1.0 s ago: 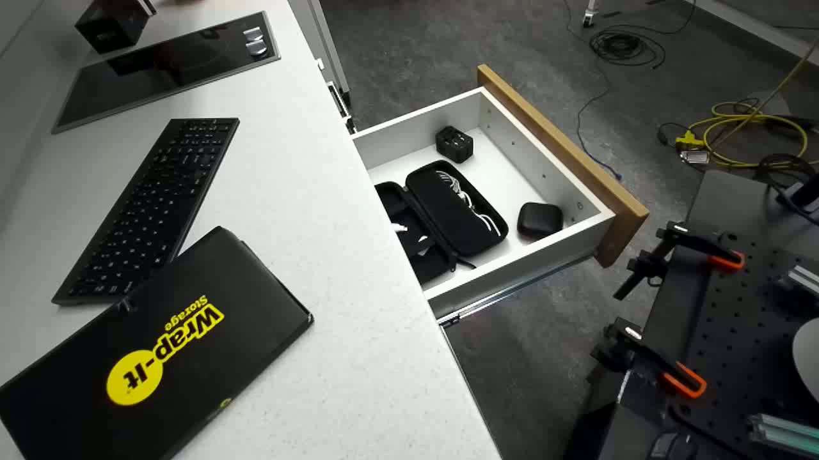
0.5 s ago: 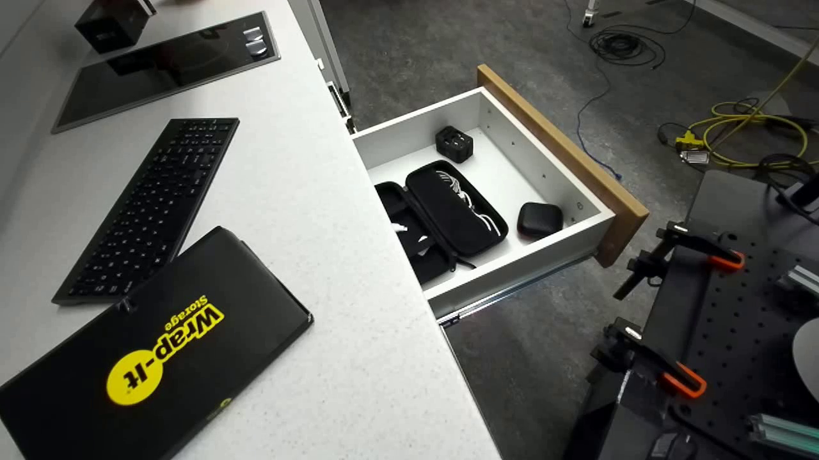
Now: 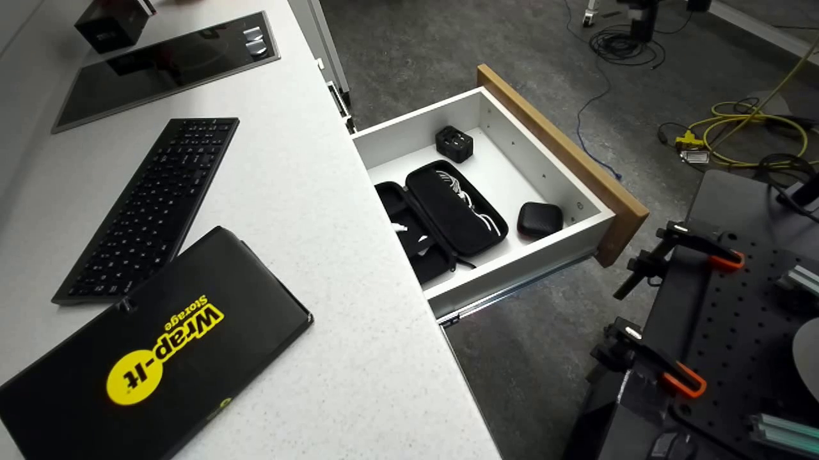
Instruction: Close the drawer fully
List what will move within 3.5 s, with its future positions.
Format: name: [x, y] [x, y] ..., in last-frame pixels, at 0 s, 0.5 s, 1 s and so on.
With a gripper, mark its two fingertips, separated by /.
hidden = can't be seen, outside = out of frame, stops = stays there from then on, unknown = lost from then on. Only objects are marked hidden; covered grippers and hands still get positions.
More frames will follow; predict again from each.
white drawer with wooden front: [484, 201] [484, 201] [484, 201] [484, 201] [476, 203] [432, 222] [398, 236] [394, 238]
black cube travel adapter: [454, 144] [454, 144] [454, 144] [454, 144] [448, 146] [409, 162] [380, 174] [378, 175]
small black rounded case: [540, 220] [540, 220] [540, 220] [540, 220] [532, 223] [485, 244] [450, 259] [447, 261]
black zip case with white cables: [435, 224] [435, 224] [435, 224] [435, 224] [428, 226] [383, 245] [349, 259] hidden
robot gripper: [639, 52]/[692, 28] [610, 68]/[667, 45] [582, 84]/[641, 62] [559, 111]/[614, 98] [538, 129]/[590, 126] [495, 154]/[544, 155] [466, 166]/[514, 162] [459, 171]/[508, 173]

